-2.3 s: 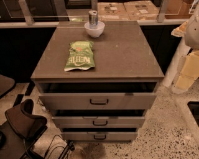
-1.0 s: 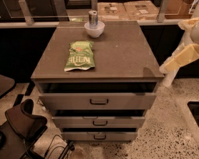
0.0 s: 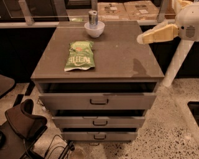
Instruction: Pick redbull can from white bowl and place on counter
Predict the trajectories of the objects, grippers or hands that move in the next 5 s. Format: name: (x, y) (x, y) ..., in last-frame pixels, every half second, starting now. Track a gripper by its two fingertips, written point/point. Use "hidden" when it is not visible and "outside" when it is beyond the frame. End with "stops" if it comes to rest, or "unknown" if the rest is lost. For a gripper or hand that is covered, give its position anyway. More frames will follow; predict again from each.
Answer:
robot gripper with yellow fingers: (138, 39)/(174, 1) (131, 36)/(165, 4) (124, 33)/(157, 8) (115, 26)/(145, 6) (105, 23)/(133, 4) (99, 21)/(125, 4) (95, 22)/(120, 7) (90, 23)/(114, 8) (86, 23)/(109, 10) (83, 23)/(104, 13) (85, 20)/(95, 15)

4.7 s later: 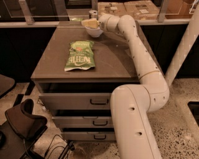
Red Bull can: (93, 21) (93, 21) (92, 21) (91, 21) (94, 19) (97, 14) (103, 9) (111, 6) (116, 11) (118, 19) (121, 26)
robot gripper with yellow fingers: (82, 23)/(101, 14) (85, 20)/(95, 15) (86, 19)/(93, 16) (86, 19)/(92, 16) (87, 16)/(94, 13) (90, 11)/(98, 7) (95, 2)/(102, 0) (104, 0)/(112, 0) (108, 6)/(118, 4) (110, 14)/(120, 10) (113, 22)/(124, 19)

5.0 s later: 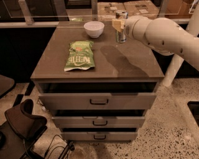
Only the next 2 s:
Red Bull can: (121, 26) (124, 33) (123, 39) (122, 43) (121, 43)
robot gripper with yellow fingers: (113, 22)/(124, 19) (116, 29)/(128, 25) (116, 35)/(128, 31) (115, 39)/(126, 35) (114, 39)/(126, 35)

